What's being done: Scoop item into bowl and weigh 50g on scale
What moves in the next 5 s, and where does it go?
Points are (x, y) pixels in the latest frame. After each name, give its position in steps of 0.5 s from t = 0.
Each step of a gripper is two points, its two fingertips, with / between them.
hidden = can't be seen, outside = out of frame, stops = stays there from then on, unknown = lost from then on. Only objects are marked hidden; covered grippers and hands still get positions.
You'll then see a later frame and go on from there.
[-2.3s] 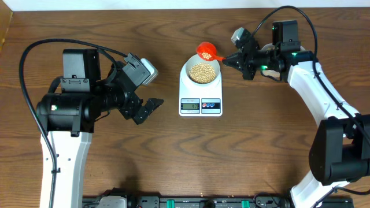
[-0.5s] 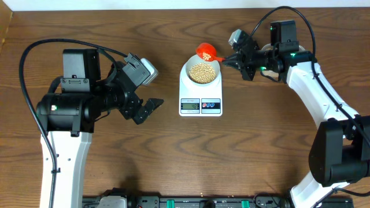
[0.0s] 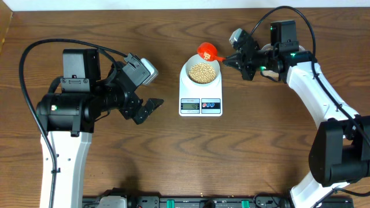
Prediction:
red measuring scoop: (212, 54) (212, 54) (212, 54) (211, 54) (223, 53) (256, 50) (287, 47) (304, 48) (319, 46) (352, 48) (363, 75)
robot's right gripper: (224, 61)/(224, 61) (224, 61)/(224, 61) (224, 61)/(224, 61) (222, 61)/(222, 61) (225, 60)/(225, 60) (256, 53)/(256, 53) (299, 58)/(299, 58) (306, 60)/(306, 60) (310, 55)/(310, 55) outside (353, 90)/(353, 90)

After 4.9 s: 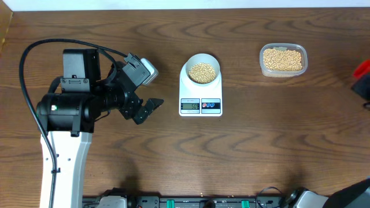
red measuring scoop: (364, 73) (356, 83) (345, 90) (308, 103) (284, 110) (279, 114) (294, 123) stops
robot's right gripper: (363, 81)/(363, 81) (349, 94)/(349, 94) (346, 93)/(346, 93) (305, 112)/(305, 112) (275, 122)/(281, 127) (279, 114)/(296, 124) (302, 100)/(330, 107) (301, 106)/(330, 113) (300, 108)/(328, 115) (290, 107)/(319, 111) (281, 114)/(315, 111)

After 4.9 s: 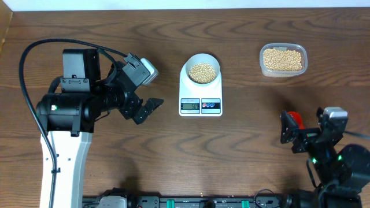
robot's left gripper: (140, 74)/(161, 100) (140, 74)/(161, 100) (140, 74)/(161, 100) (140, 74)/(161, 100) (140, 74)/(161, 100) (140, 74)/(161, 100) (140, 74)/(161, 100) (140, 74)/(161, 100) (140, 75)/(161, 101) (139, 68)/(162, 93) (138, 83)/(164, 99)
robot's right gripper: (283, 112)/(316, 110) (273, 117)/(305, 112) (271, 120)/(301, 113) (268, 121)/(298, 113) (275, 118)/(307, 114) stops

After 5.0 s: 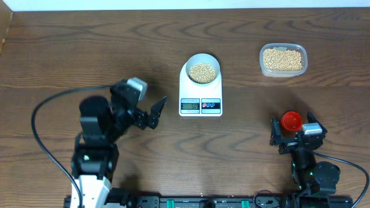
robot's left gripper: (138, 83)/(164, 99) (130, 108)/(157, 115) (124, 114)/(152, 119) (113, 116)/(142, 117) (109, 116)/(139, 117) stops

